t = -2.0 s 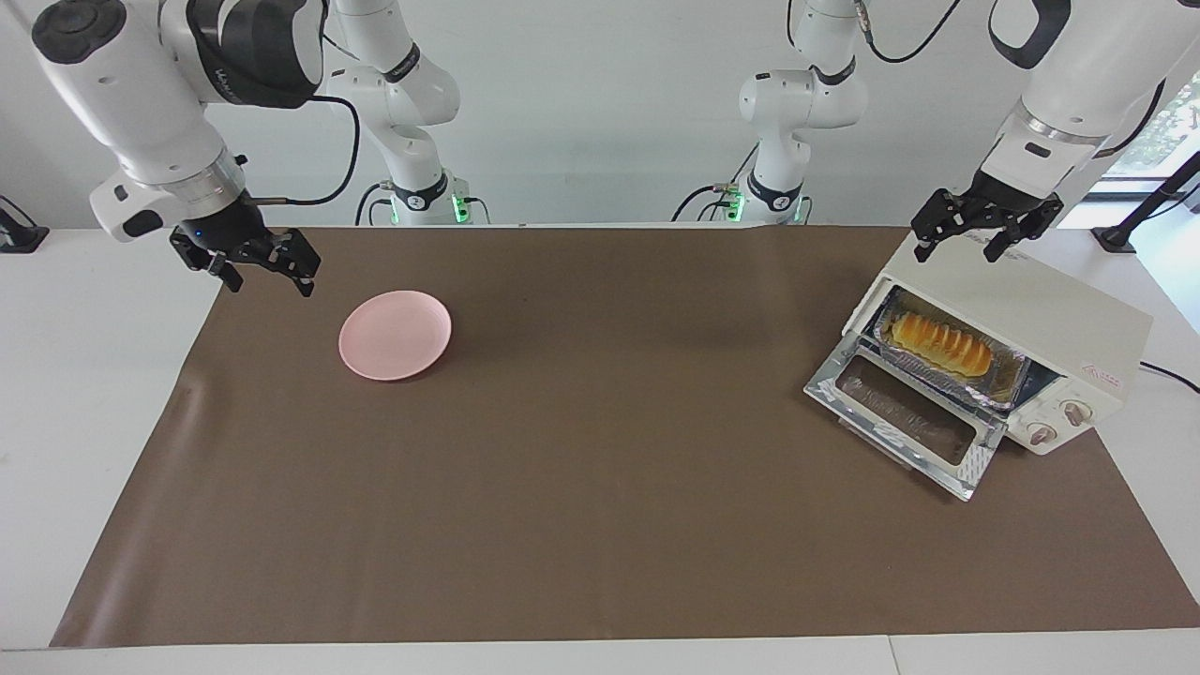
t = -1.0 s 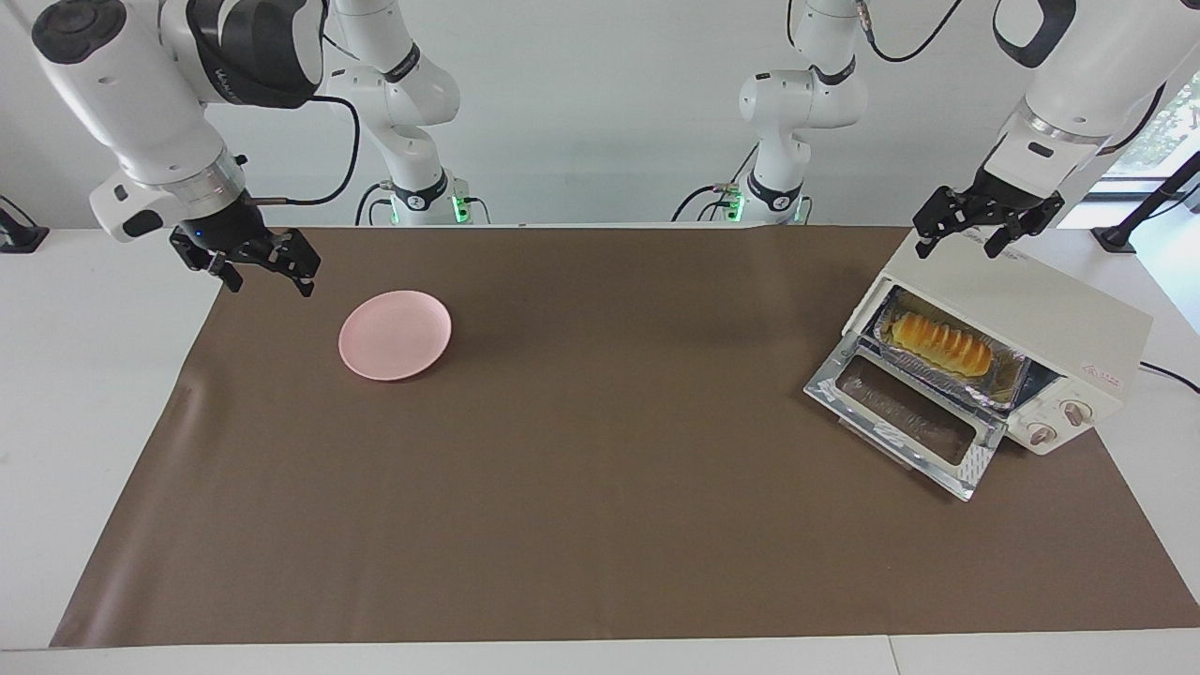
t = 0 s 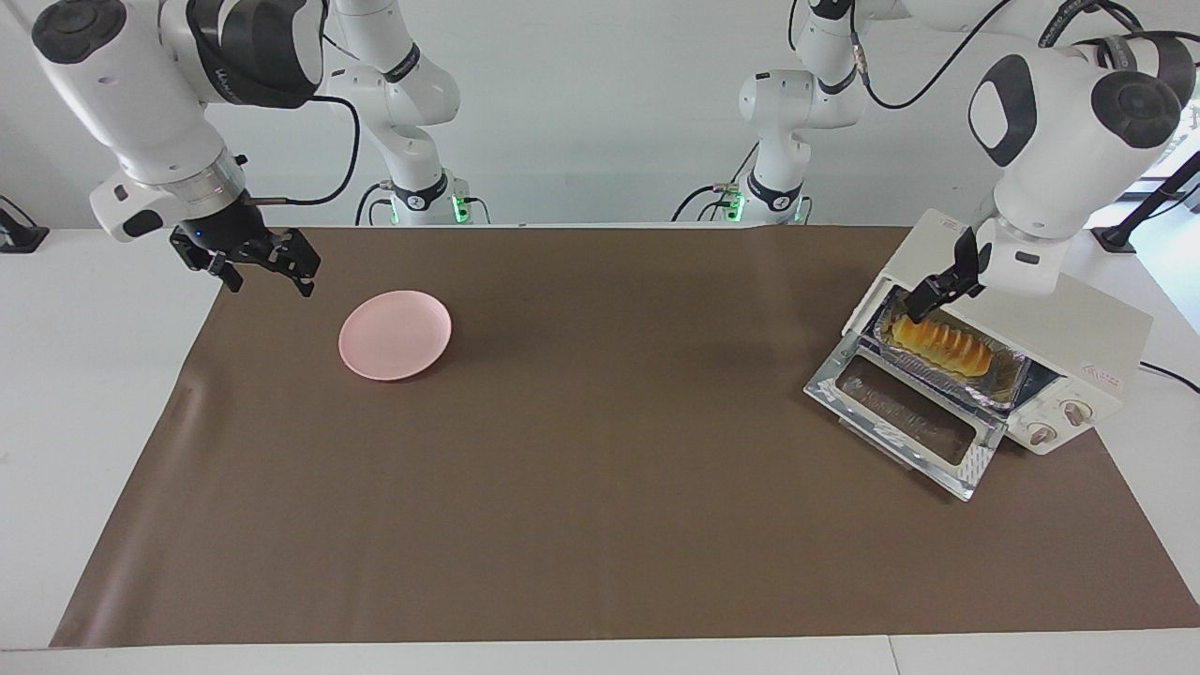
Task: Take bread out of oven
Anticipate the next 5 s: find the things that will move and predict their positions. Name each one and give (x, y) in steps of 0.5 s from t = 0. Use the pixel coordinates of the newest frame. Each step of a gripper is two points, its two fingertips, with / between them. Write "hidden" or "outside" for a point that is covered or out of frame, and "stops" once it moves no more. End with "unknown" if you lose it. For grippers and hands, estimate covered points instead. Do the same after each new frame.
foil tray: (945, 351) (945, 351) (945, 351) (945, 351) (945, 351) (945, 351) (945, 351) (945, 351) (944, 353) (927, 368) (843, 383)
golden ridged bread loaf: (941, 345) (941, 345) (941, 345) (941, 345) (941, 345) (941, 345) (941, 345) (941, 345) (940, 348) (916, 366) (836, 379)
robot's left gripper: (918, 330)/(967, 302) (918, 399)/(950, 356) (918, 410)/(942, 364) (913, 399)/(937, 354) (910, 400)/(935, 356) (913, 400)/(934, 360) (913, 398)/(931, 367) (916, 392)/(926, 374) (921, 381)/(922, 380) (893, 392)/(894, 392) (787, 398)/(788, 398)

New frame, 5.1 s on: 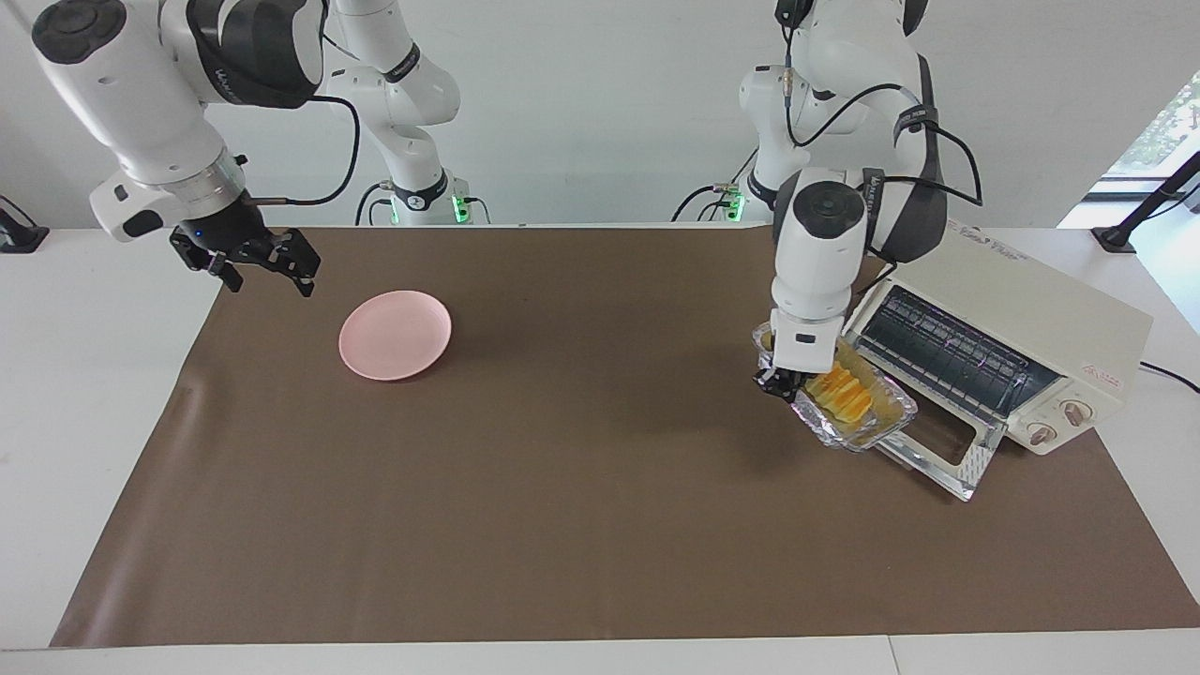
foil tray: (832, 384) (775, 392) (666, 381) (608, 363) (598, 374) stops
golden ridged bread loaf: (827, 381) (771, 390) (666, 377) (613, 361) (602, 374) stops
robot's left gripper: (774, 396)/(775, 395) (730, 402)/(731, 401) (617, 382)/(618, 382) (567, 359)/(568, 359) (558, 374)/(559, 374) (539, 377)/(571, 375) (583, 379)/(642, 370) (763, 327)/(830, 323) (877, 278)/(943, 273) (904, 255)/(967, 248) (900, 237)/(964, 236)
robot's right gripper: (240, 286)/(306, 290) (240, 286)/(306, 290) (240, 286)/(306, 290) (240, 286)/(306, 290) (240, 286)/(306, 290) (240, 286)/(306, 290) (228, 283)/(294, 289) (243, 305)/(310, 306) (352, 356)/(416, 344) (450, 384)/(507, 371) (515, 383)/(568, 376)

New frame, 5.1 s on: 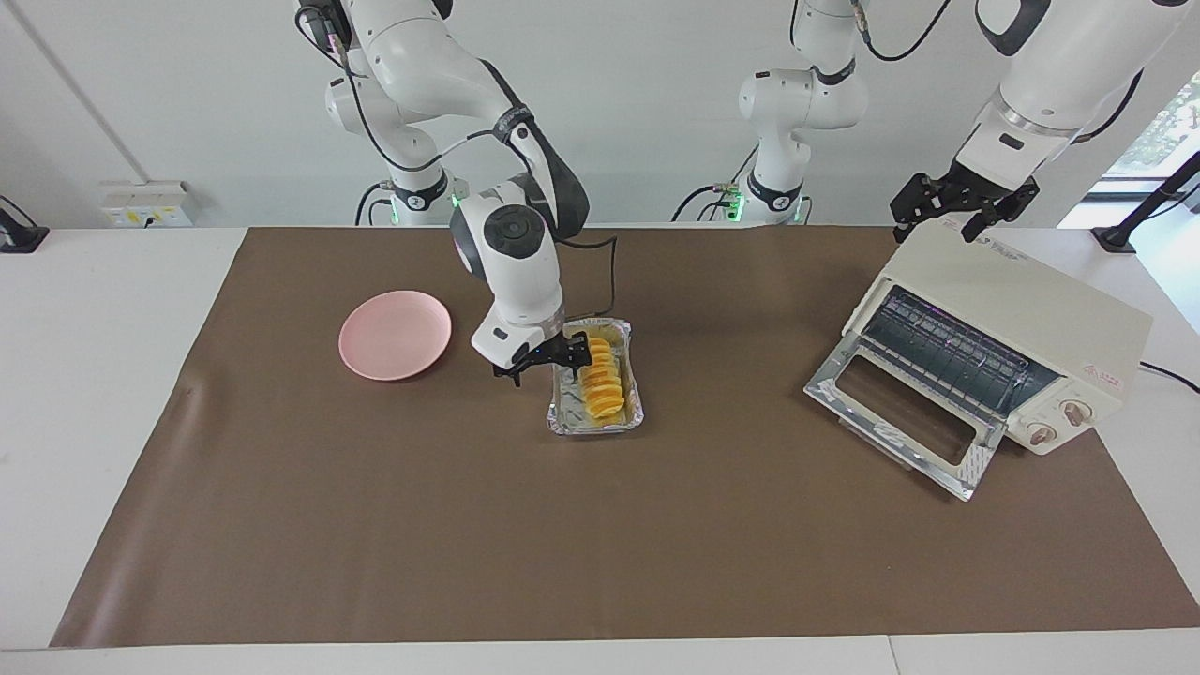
foil tray: (593, 377) (593, 377) (593, 378) (559, 389) (475, 409) (378, 436) (355, 448) stops
golden ridged bread loaf: (600, 379) (600, 379) (601, 380) (570, 389) (490, 410) (400, 438) (376, 450) stops
robot's right gripper: (518, 382)/(571, 376) (527, 389)/(577, 386) (547, 389)/(565, 389) (554, 391)/(555, 391) (445, 416)/(447, 416) (340, 442)/(341, 442) (318, 457)/(319, 457) (335, 455)/(335, 455) (318, 453)/(354, 452) (327, 450)/(381, 447) (356, 453)/(408, 452)

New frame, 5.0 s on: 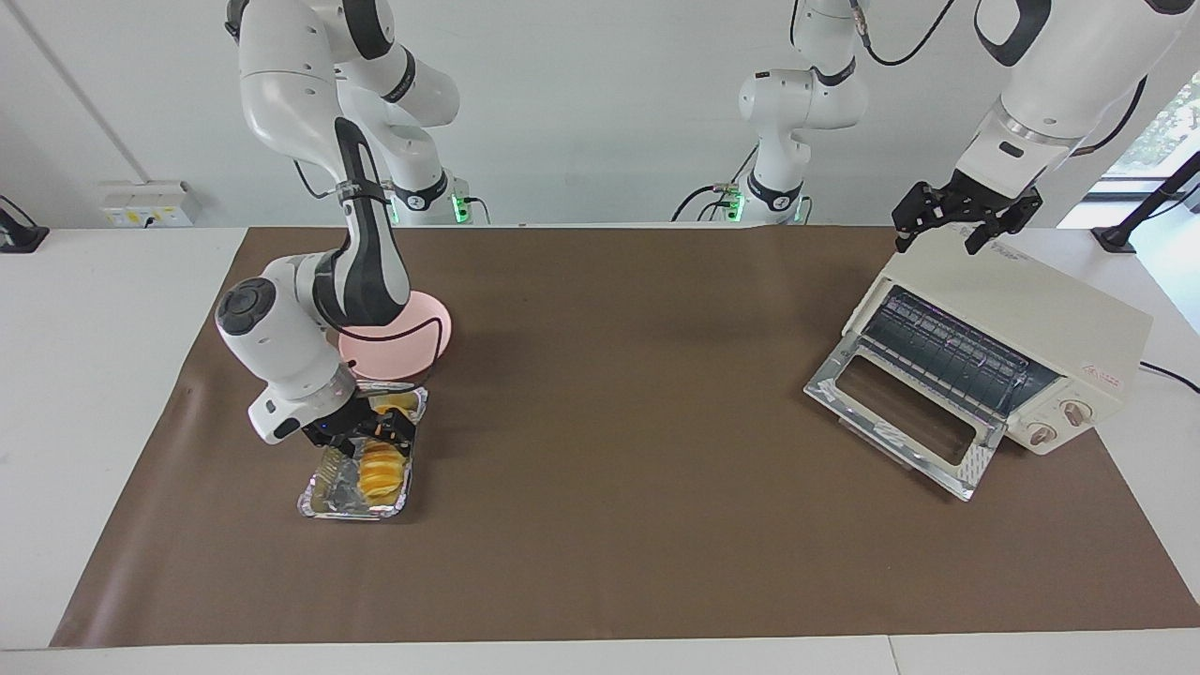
golden ridged bread loaf: (382, 452) (387, 452) (382, 436) (390, 387) (414, 337) (406, 327) (393, 328) (397, 334) stops
robot's right gripper: (356, 453)/(407, 452) (369, 455)/(402, 454) (375, 444)/(381, 444) (375, 393)/(380, 393) (419, 334)/(423, 334) (407, 325)/(411, 326) (383, 331)/(388, 332) (378, 330)/(399, 332) (334, 312)/(387, 315) (292, 269)/(350, 273) (248, 246)/(313, 250)

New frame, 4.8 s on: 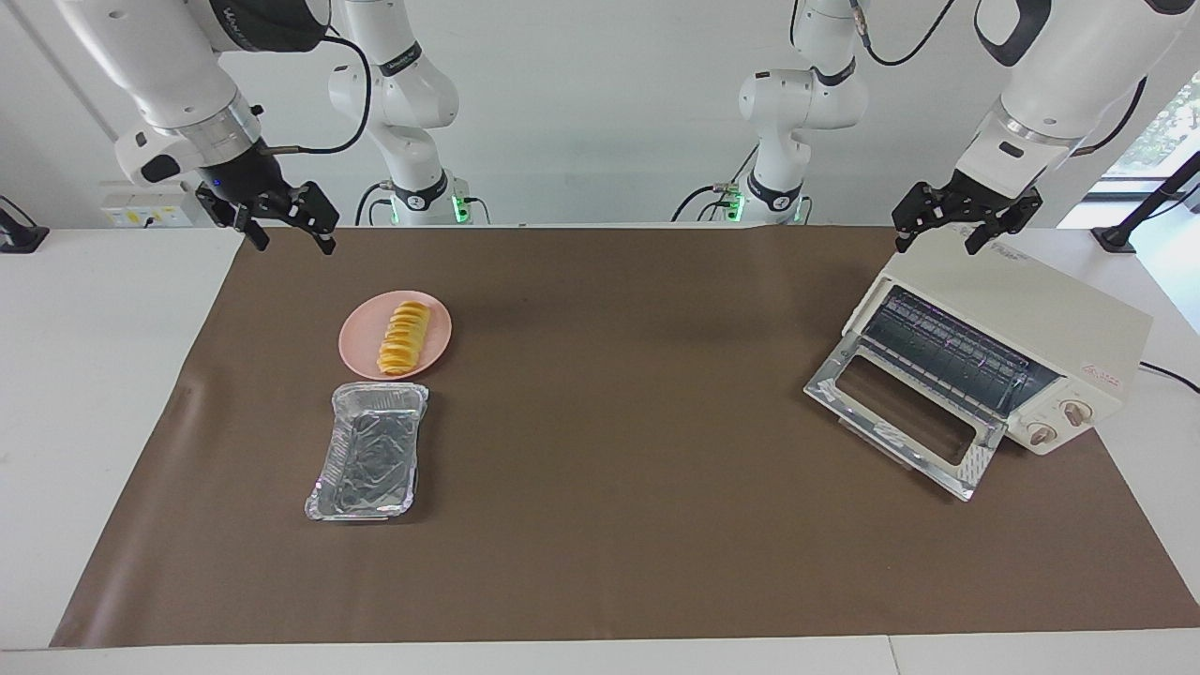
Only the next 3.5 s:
robot's right gripper: (269, 246)/(330, 250) (243, 251)/(310, 255) (239, 257)/(306, 261) (231, 260)/(297, 264) stops

